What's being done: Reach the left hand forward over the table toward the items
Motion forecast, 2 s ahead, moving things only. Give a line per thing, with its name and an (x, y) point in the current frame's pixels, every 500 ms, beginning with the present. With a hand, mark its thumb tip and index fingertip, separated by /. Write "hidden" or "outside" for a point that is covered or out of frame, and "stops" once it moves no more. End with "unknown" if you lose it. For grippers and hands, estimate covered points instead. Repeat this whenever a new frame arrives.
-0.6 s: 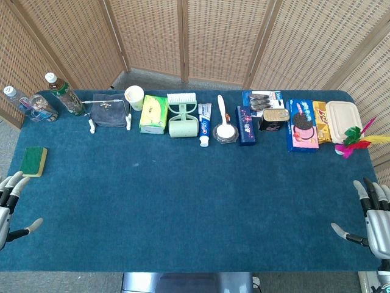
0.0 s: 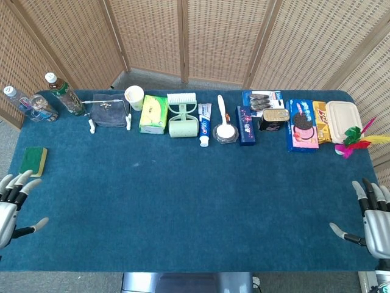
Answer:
left robot hand: (48, 219)/(41, 181) (48, 201)/(50, 199) (95, 204)/(98, 203) (157, 235)/(160, 236) (184, 249)/(186, 251)
right robot hand: (330, 223)/(354, 182) (331, 224)/(355, 182) (333, 223)/(358, 181) (334, 221)/(360, 180) (336, 220)/(363, 179)

